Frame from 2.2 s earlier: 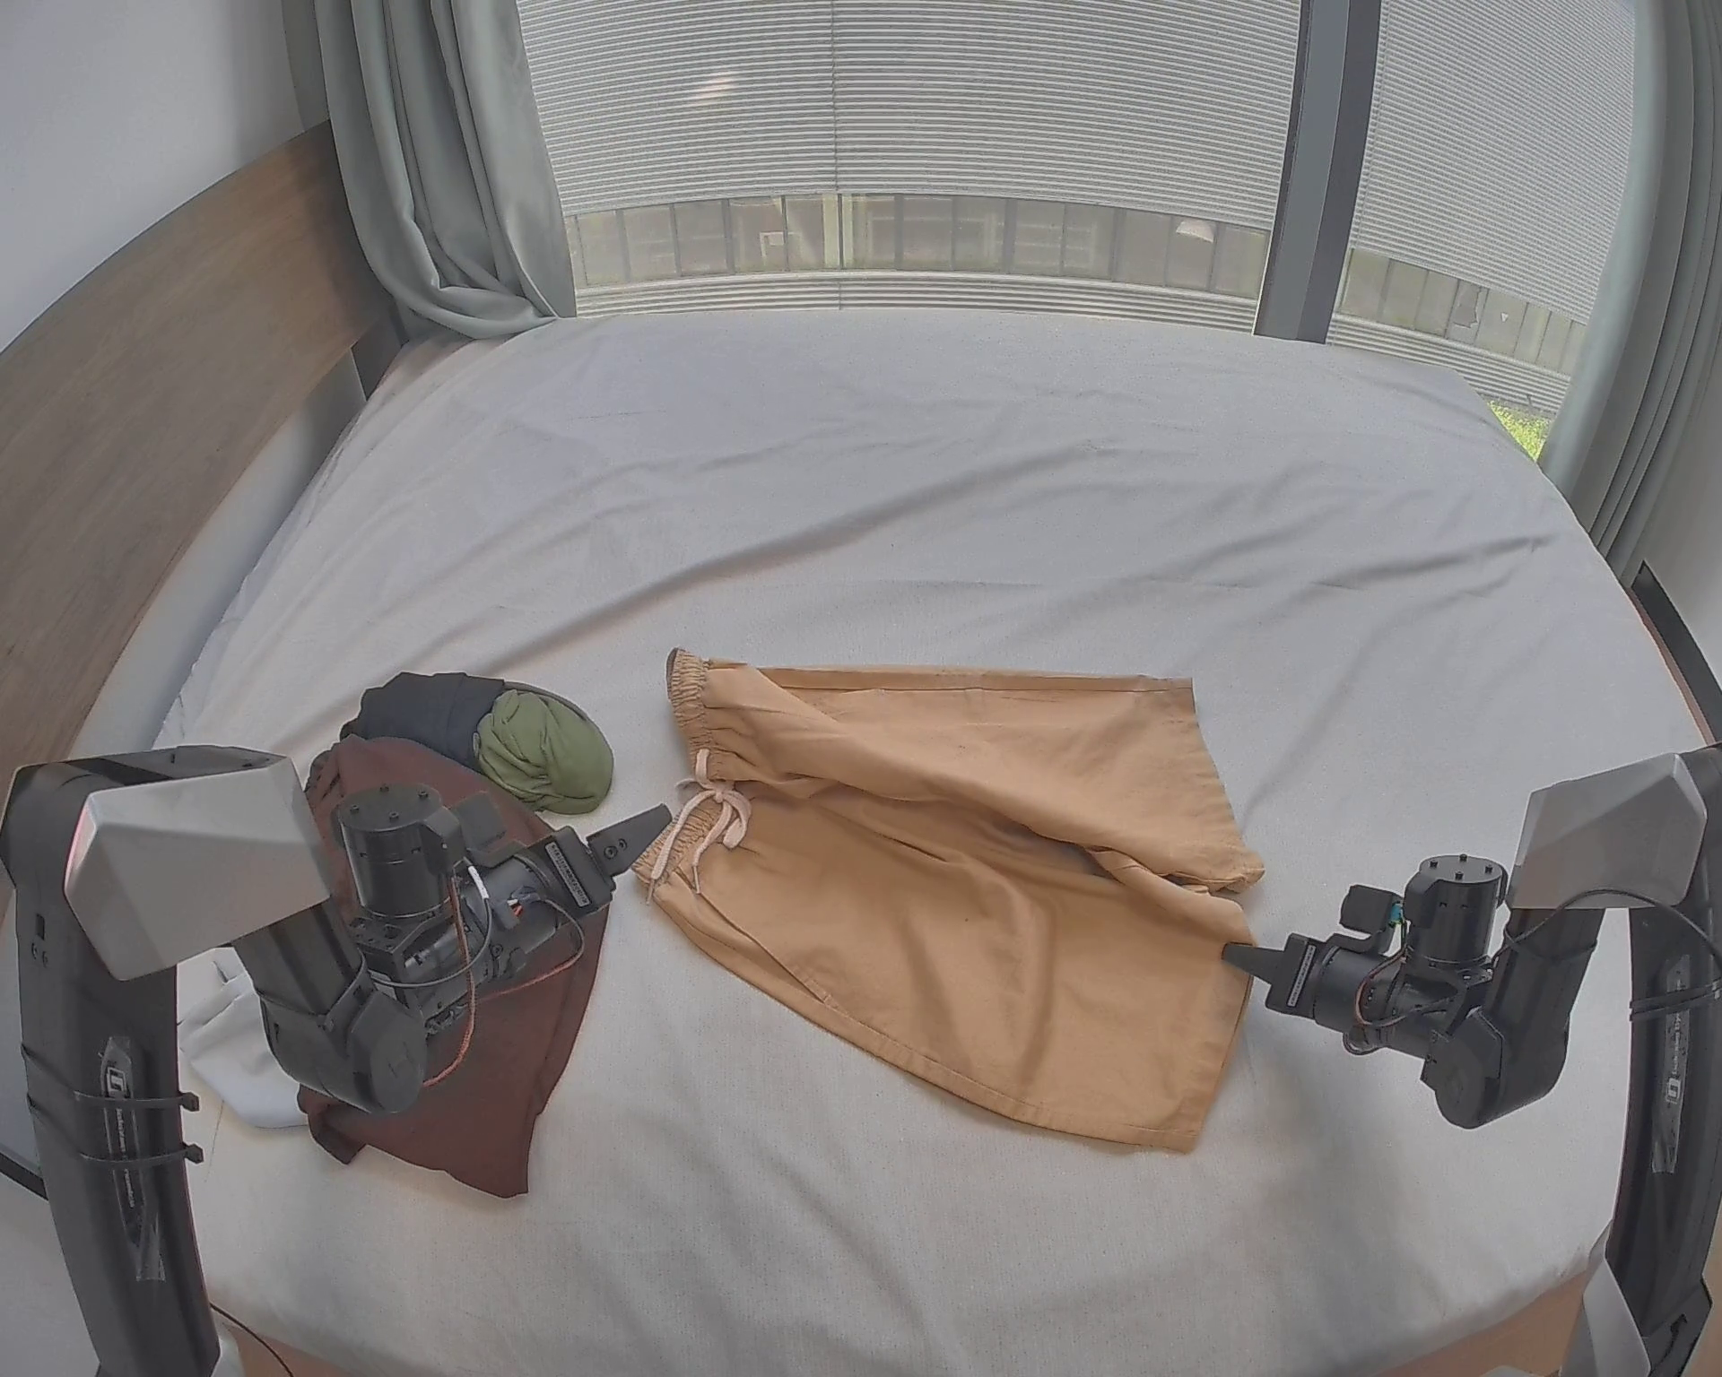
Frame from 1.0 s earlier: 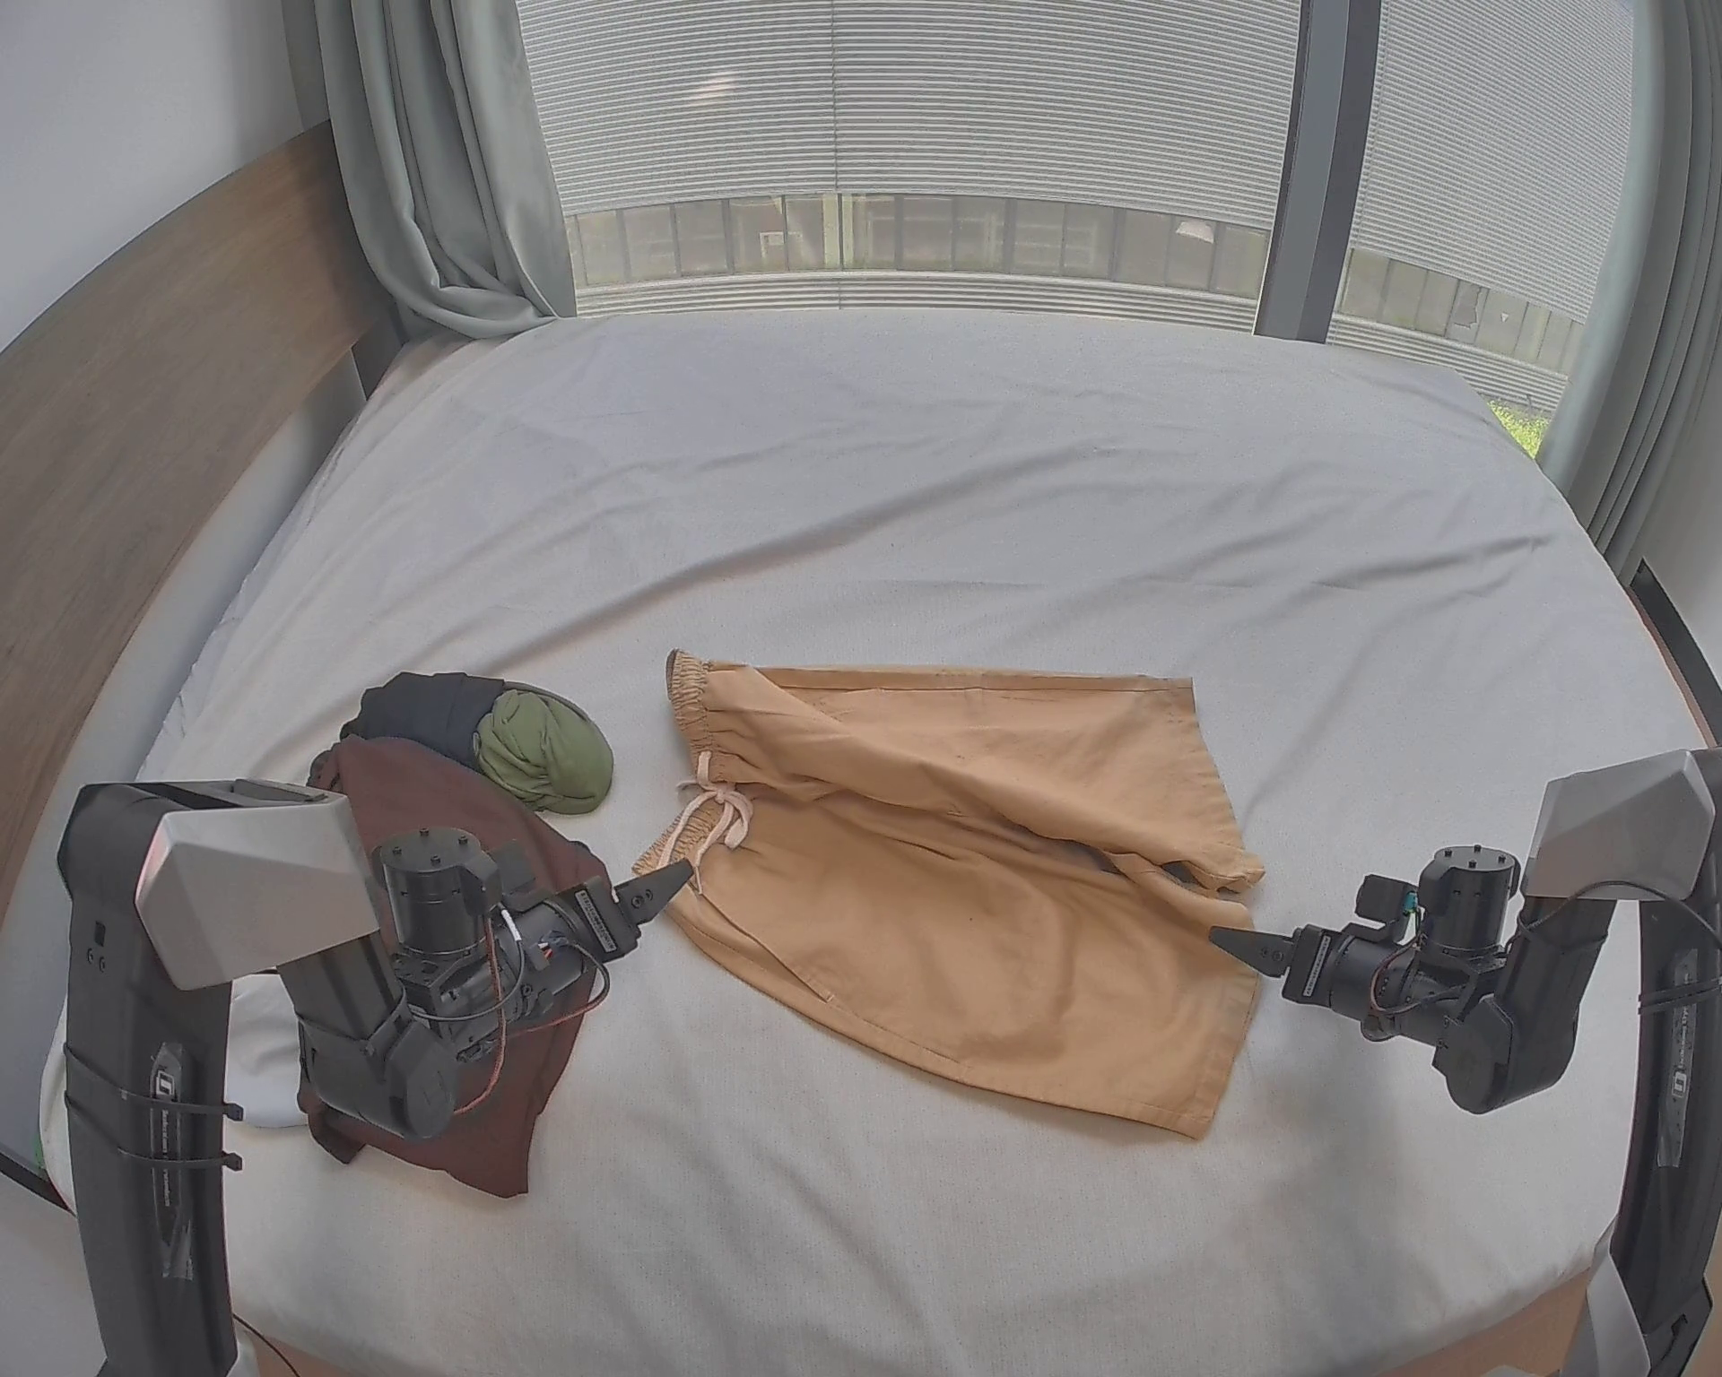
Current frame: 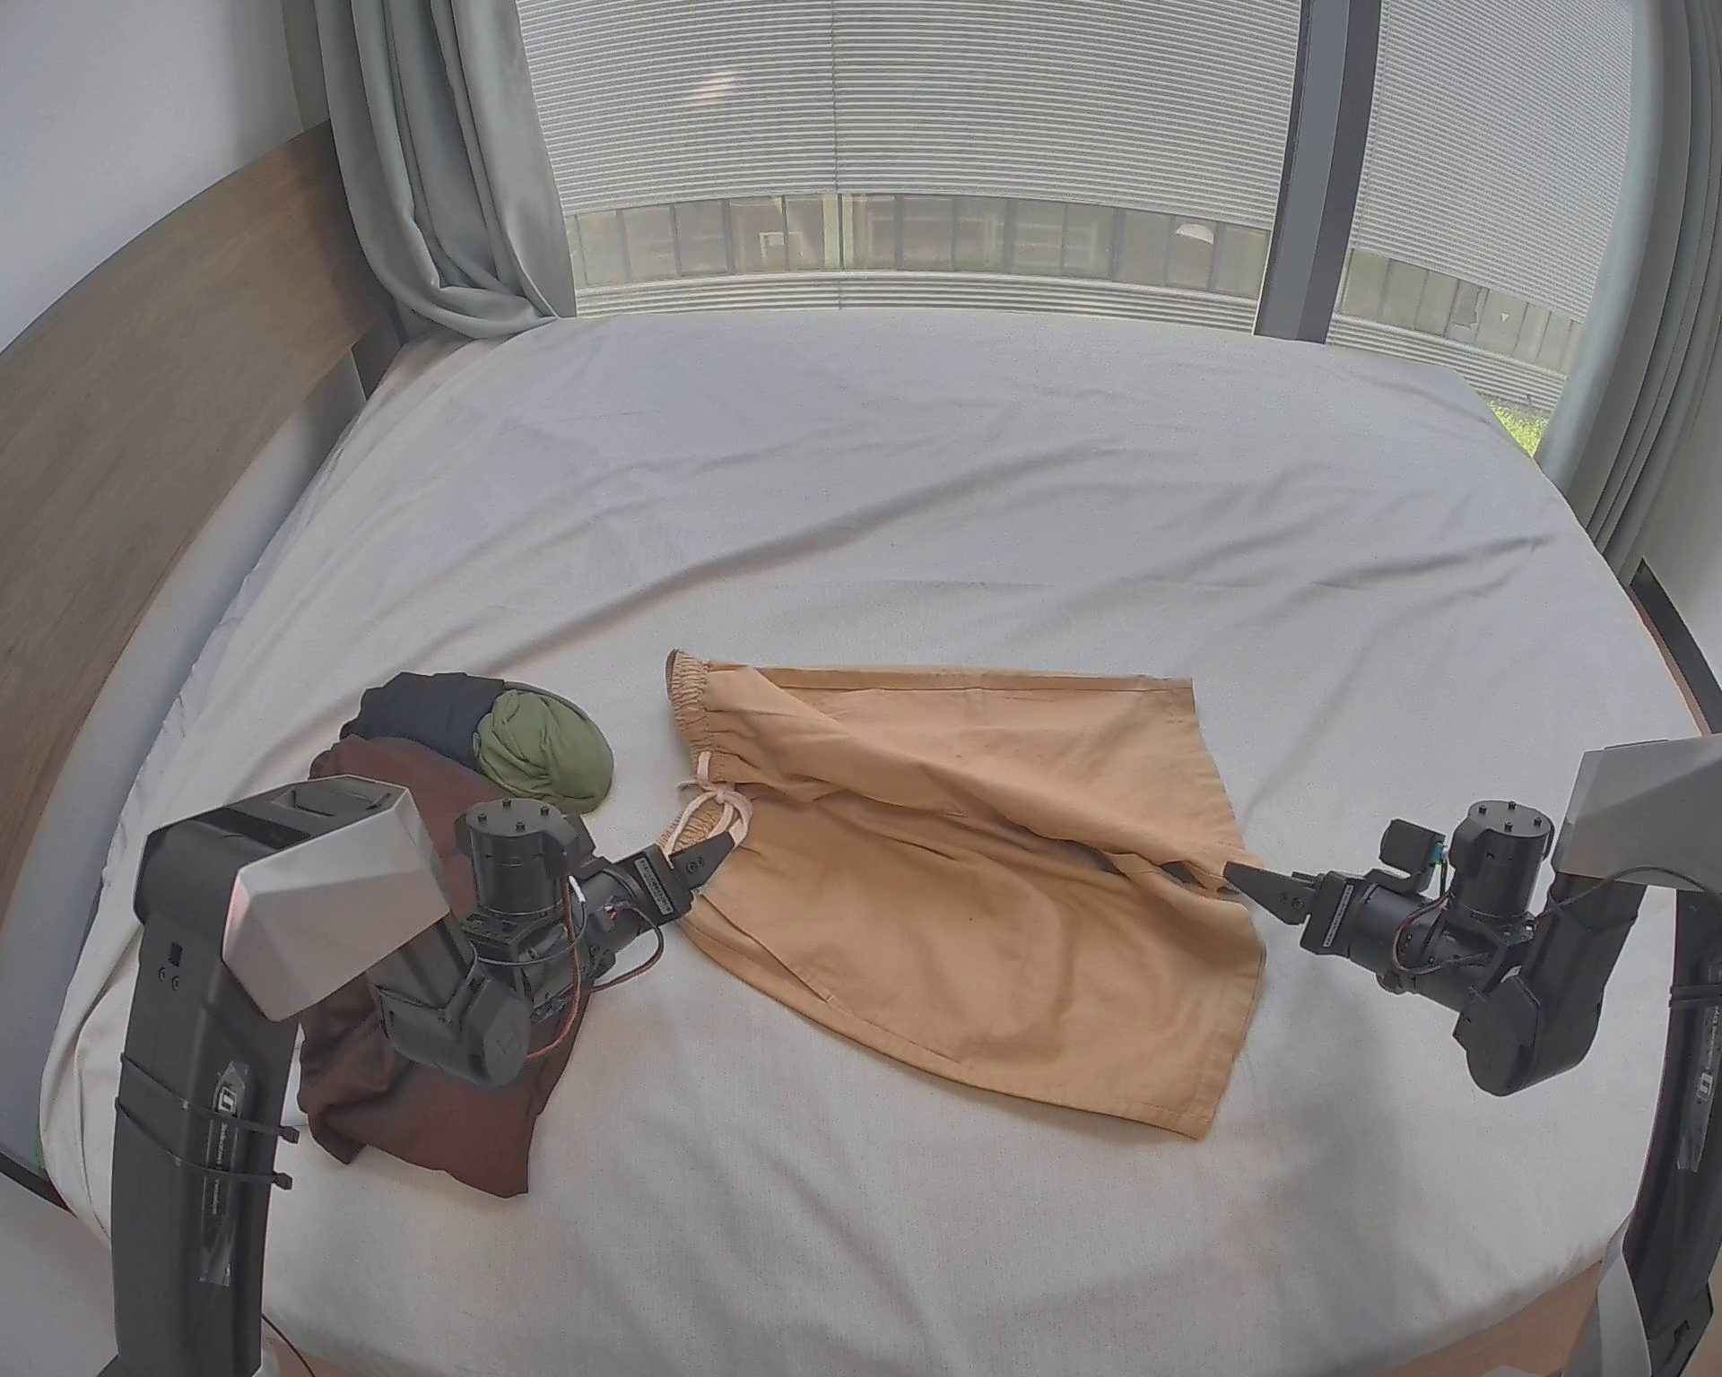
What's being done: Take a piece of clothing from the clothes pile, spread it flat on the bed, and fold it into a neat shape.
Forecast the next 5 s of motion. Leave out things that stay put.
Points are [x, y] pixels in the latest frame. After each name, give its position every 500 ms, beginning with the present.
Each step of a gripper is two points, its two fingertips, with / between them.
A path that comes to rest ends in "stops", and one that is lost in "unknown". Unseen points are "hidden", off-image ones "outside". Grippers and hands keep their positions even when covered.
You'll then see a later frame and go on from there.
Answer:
tan drawstring shorts: [977, 863] [977, 863] [974, 866] [972, 867] [970, 868] [969, 869] [969, 869] [967, 880] [964, 908] [961, 936] [960, 947]
robot's left gripper: [641, 872]/[724, 837] [665, 860]/[689, 850] [663, 869]/[671, 865] [648, 866]/[656, 863] [649, 865]/[657, 862] [645, 867]/[653, 864] [645, 869]/[653, 866] [644, 874]/[652, 871] [622, 949]/[630, 945] [592, 1016]/[602, 1015] [582, 1073]/[591, 1072]
robot's right gripper: [1231, 865]/[1296, 874] [1227, 868]/[1292, 876] [1202, 959]/[1273, 956] [1178, 1086]/[1251, 1079] [1124, 1122]/[1196, 1111] [1127, 1116]/[1194, 1112] [1142, 1095]/[1200, 1092] [1182, 1096]/[1186, 1096] [1218, 1138]/[1222, 1138] [1244, 1171]/[1248, 1171] [1255, 1178]/[1259, 1177]

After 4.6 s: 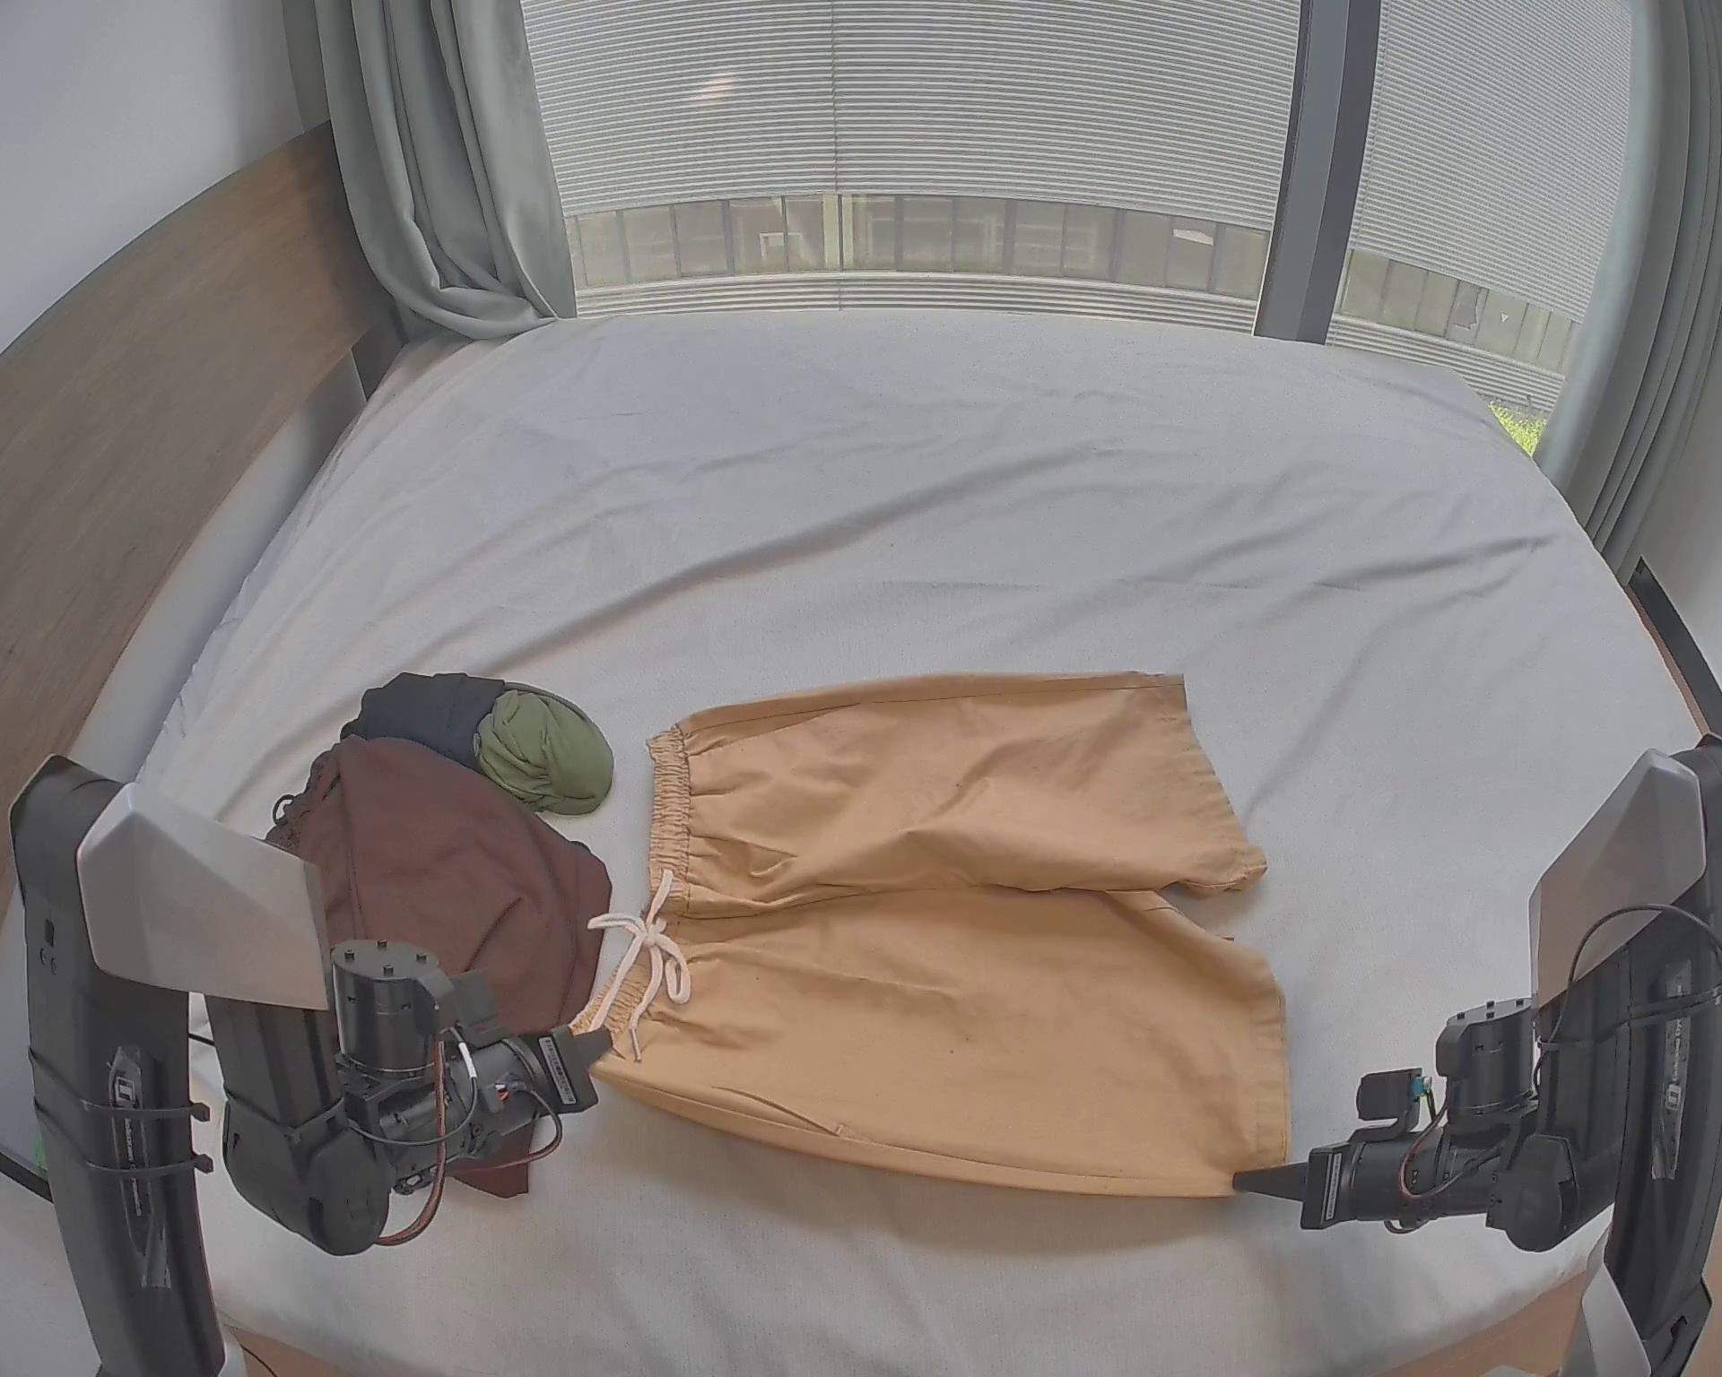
robot's left gripper: [587, 1031]/[596, 1029] [582, 1077]/[592, 1076] [567, 1082]/[604, 1079] [547, 1073]/[646, 1065] [550, 1068]/[649, 1060] stops
robot's right gripper: [1246, 1175]/[1250, 1174] [1257, 1179]/[1261, 1178] [1256, 1184]/[1269, 1181] [1257, 1104]/[1325, 1095] [1243, 957]/[1298, 975] [1198, 944]/[1251, 962] [1196, 932]/[1241, 957] [1204, 912]/[1247, 936] [1197, 901]/[1239, 923] [1219, 918]/[1221, 919] [1257, 897]/[1260, 899]

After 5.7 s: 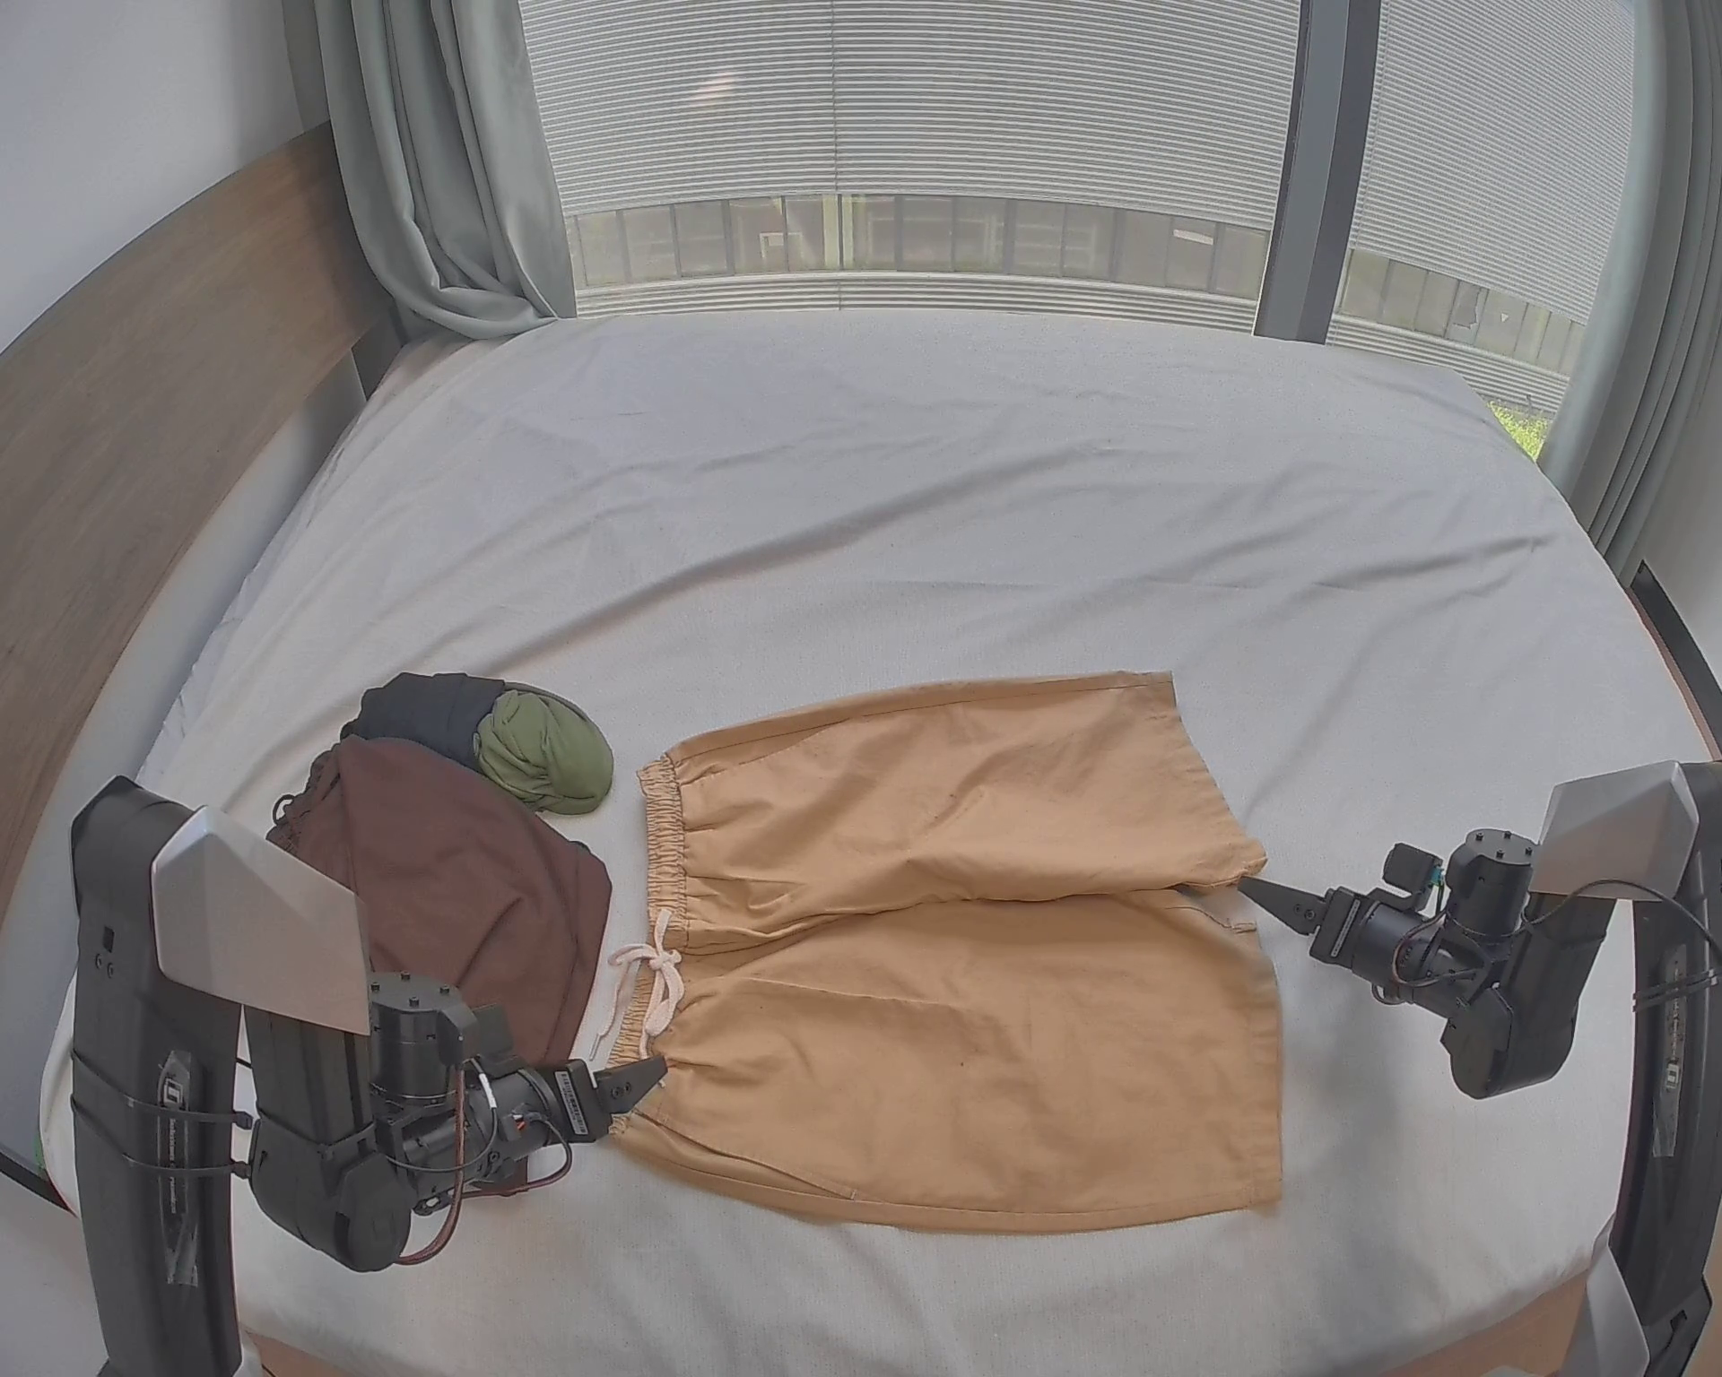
tan drawstring shorts: [958, 960] [958, 960] [958, 960] [958, 960] [958, 960] [958, 960] [958, 960] [958, 960] [958, 960] [956, 969] [951, 995]
robot's left gripper: [560, 1069]/[659, 1061] [583, 1108]/[682, 1096] [604, 1106]/[668, 1098] [629, 1102]/[638, 1101] [631, 1098]/[639, 1097] [631, 1099]/[639, 1098] [631, 1100]/[639, 1099] [631, 1100]/[640, 1099] [632, 1100]/[640, 1099] [608, 1128]/[616, 1128] [596, 1161]/[604, 1162]
robot's right gripper: [1245, 879]/[1297, 894] [1249, 871]/[1302, 884] [1251, 871]/[1305, 884] [1260, 947]/[1318, 955] [1245, 1091]/[1310, 1085] [1226, 1140]/[1292, 1132] [1212, 1166]/[1279, 1155] [1216, 1180]/[1271, 1170] [1244, 1174]/[1248, 1174] [1261, 1173]/[1265, 1172] [1273, 1198]/[1277, 1197]

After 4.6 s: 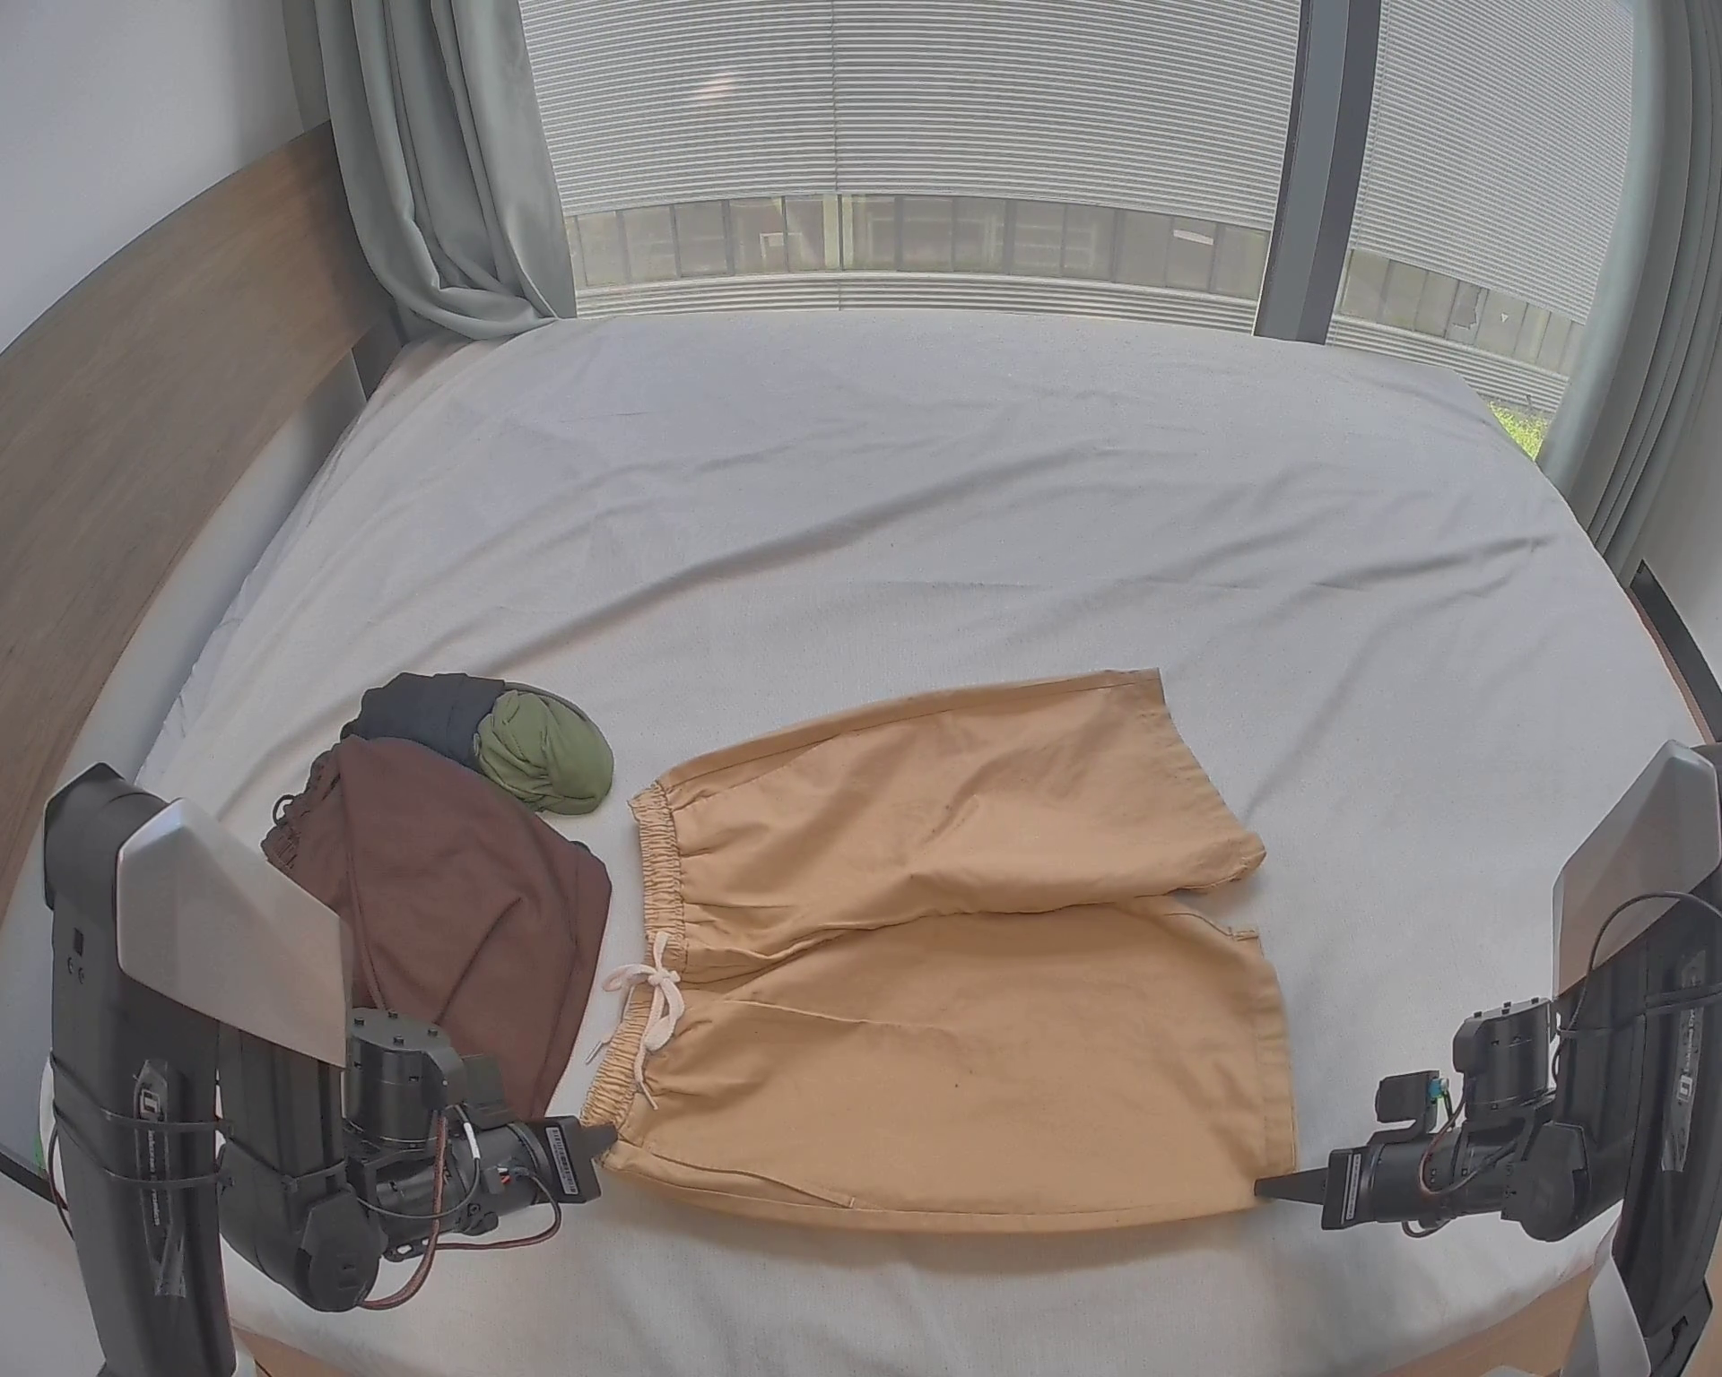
tan drawstring shorts: [955, 971] [950, 1001] [948, 983] [949, 951] [952, 920] [955, 901] [961, 879] [969, 855] [961, 842] [952, 839] [947, 834]
robot's left gripper: [601, 1130]/[610, 1129] [594, 1176]/[602, 1177] [602, 1166]/[610, 1167] [619, 1054]/[626, 1053] [619, 1008]/[626, 1006] [620, 992]/[627, 989] [613, 951]/[620, 948] [603, 907]/[609, 902] [592, 876]/[598, 870] [588, 865]/[594, 859] [590, 848]/[595, 842]
robot's right gripper: [1262, 1180]/[1266, 1180] [1276, 1202]/[1280, 1201] [1284, 1132]/[1288, 1131] [1295, 1043]/[1299, 1042] [1295, 967]/[1299, 966] [1294, 931]/[1297, 930] [1288, 834]/[1292, 835] [1277, 722]/[1281, 723] [1249, 664]/[1253, 666] [1215, 662]/[1219, 664] [1200, 655]/[1203, 657]

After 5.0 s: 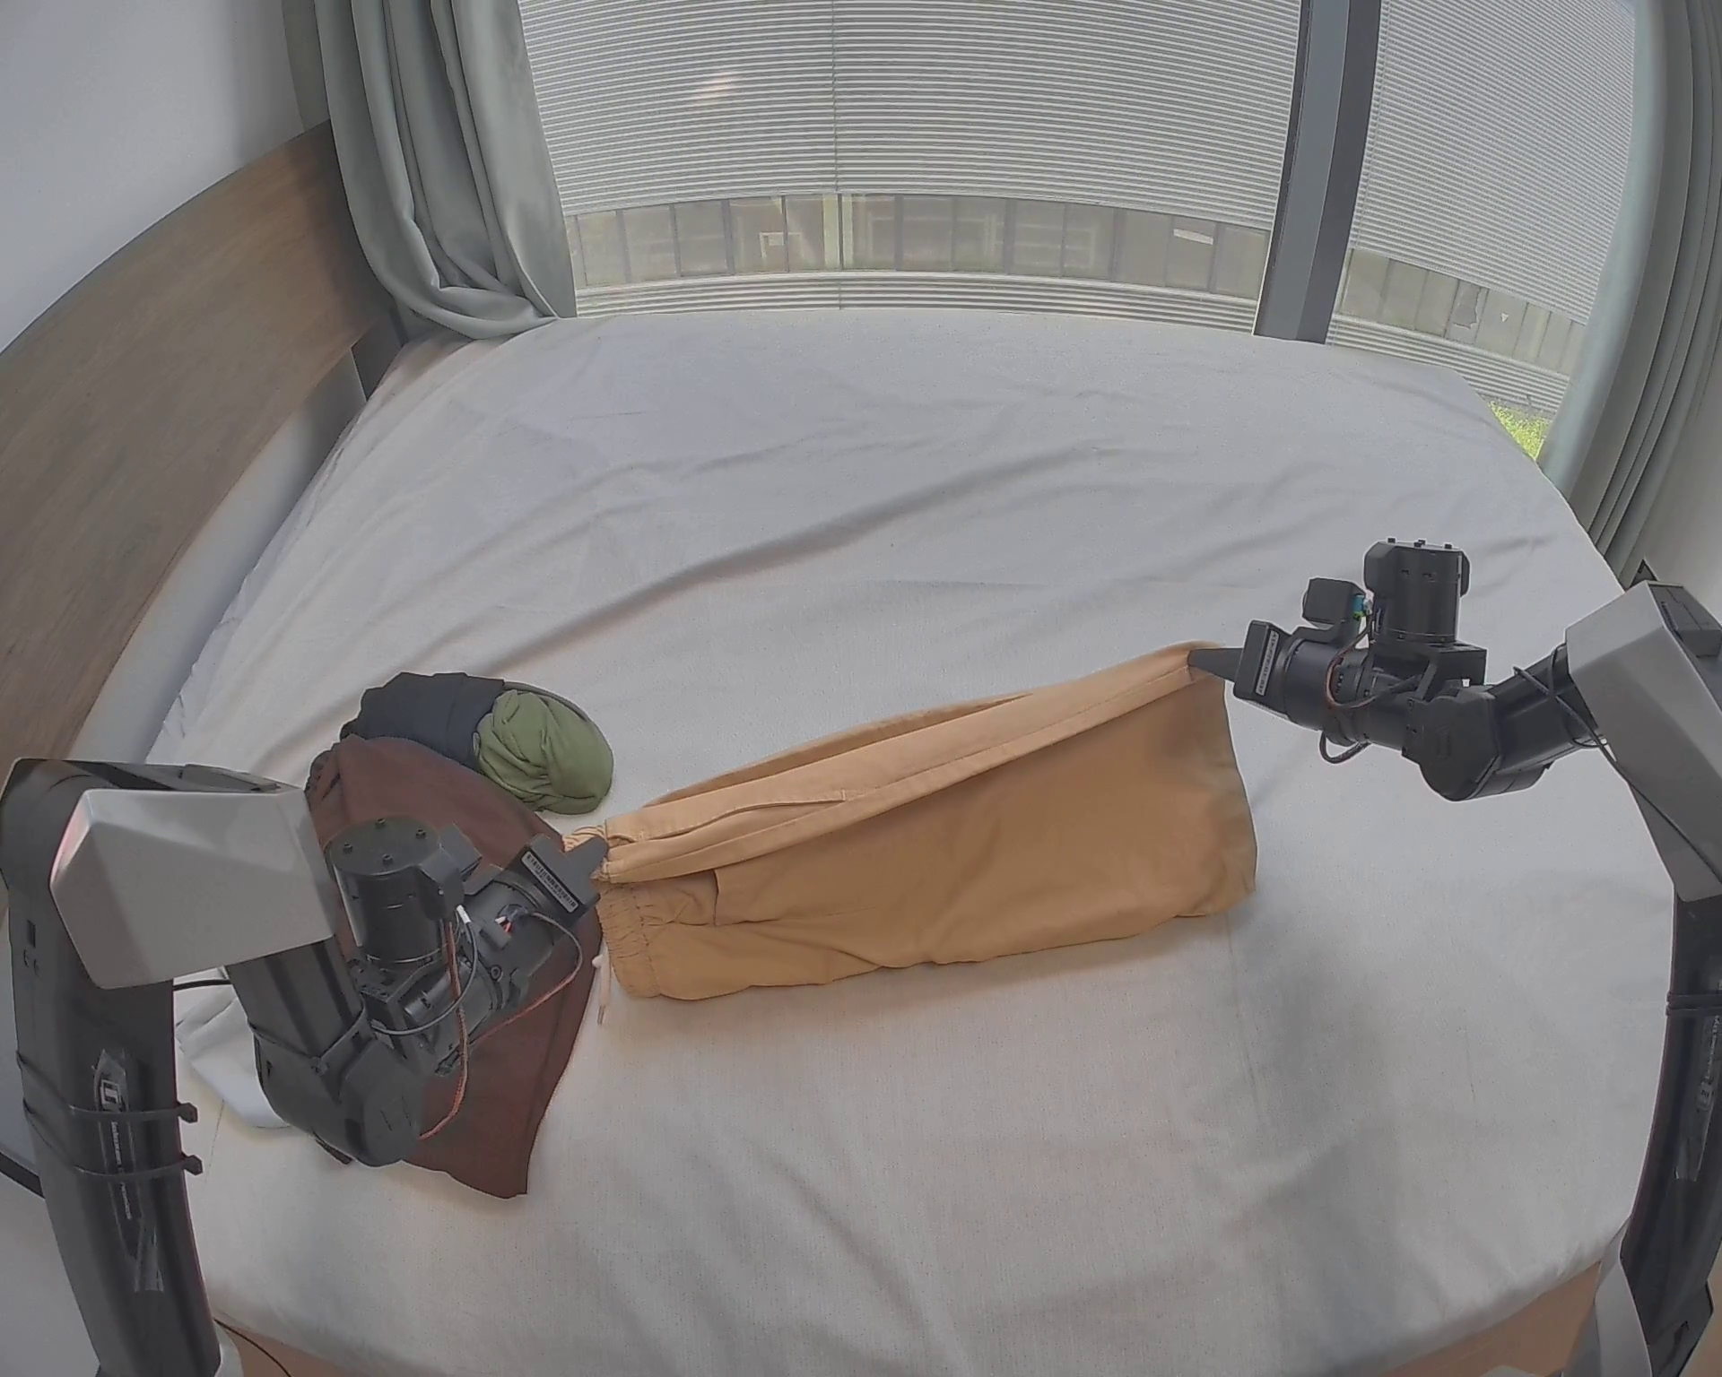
robot's left gripper: [590, 848]/[595, 842] [589, 842]/[594, 836] [586, 841]/[610, 816] [533, 843]/[596, 771] [525, 826]/[602, 764] [480, 820]/[594, 821] [477, 849]/[594, 859] [480, 857]/[596, 867] [491, 869]/[607, 881] [496, 877]/[612, 888] [499, 881]/[616, 893]
robot's right gripper: [1200, 655]/[1203, 657] [1183, 651]/[1187, 653] [1163, 637]/[1177, 643] [1128, 642]/[1197, 675] [1164, 728]/[1230, 756] [1166, 805]/[1228, 829] [1151, 872]/[1214, 898] [1136, 896]/[1200, 921] [1123, 868]/[1185, 901] [1086, 827]/[1139, 872] [1083, 838]/[1131, 877]

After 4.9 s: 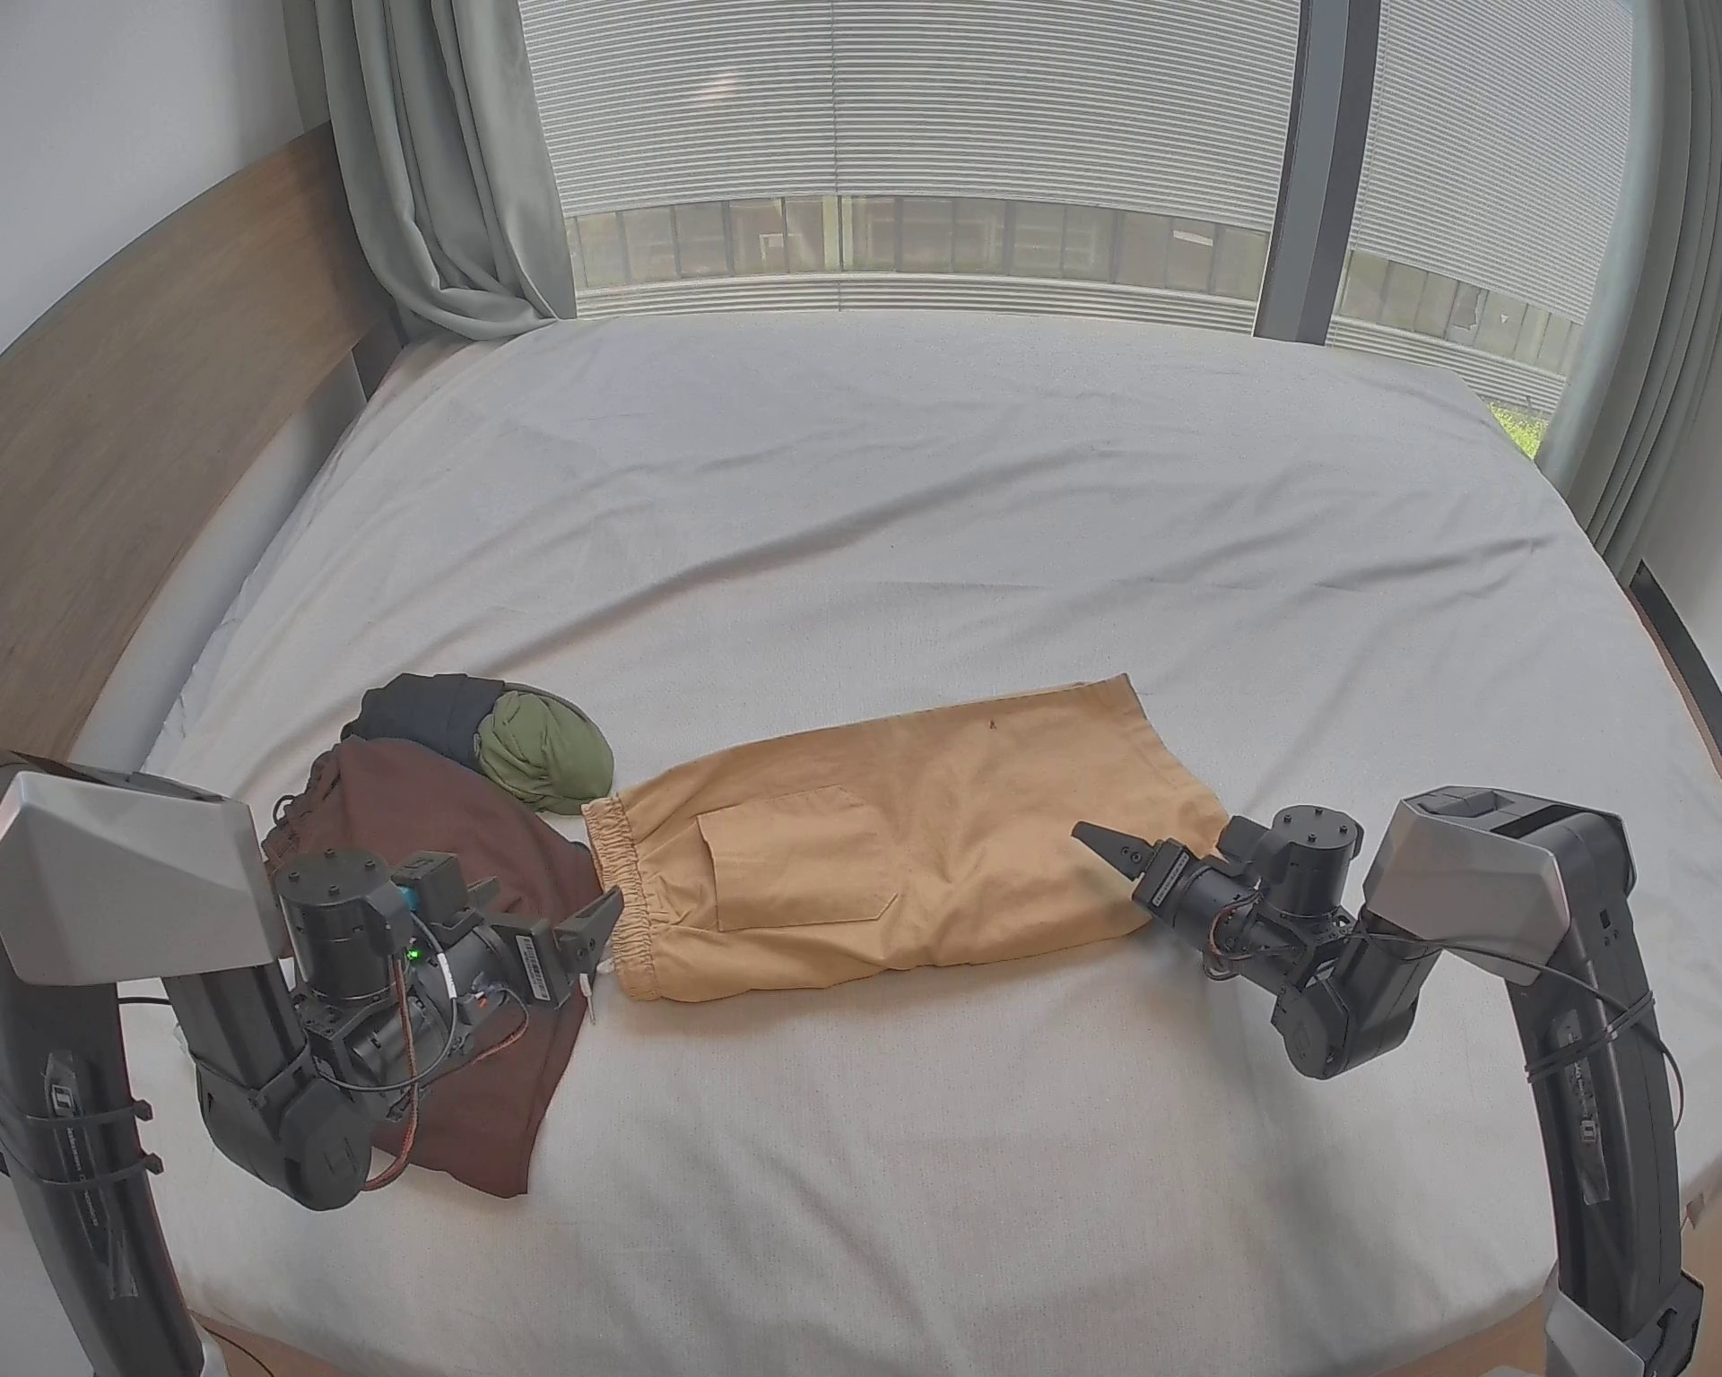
tan drawstring shorts: [926, 845] [928, 847] [939, 877] [1004, 947] [1025, 970] stops
robot's left gripper: [499, 881]/[615, 892] [501, 885]/[617, 897] [504, 890]/[619, 901] [512, 897]/[627, 907] [530, 916]/[644, 922] [551, 936]/[662, 938] [589, 960]/[693, 952] [624, 1000]/[723, 981] [660, 1038]/[750, 1002] [675, 1063]/[764, 1029] [718, 1050]/[807, 1014]
robot's right gripper: [1079, 834]/[1133, 877] [1106, 867]/[1109, 870] [1118, 899]/[1121, 902] [1202, 999]/[1206, 1000] [1228, 1027]/[1232, 1028] [1183, 1093]/[1260, 1103] [1162, 1108]/[1239, 1105] [1171, 1066]/[1244, 1068] stops

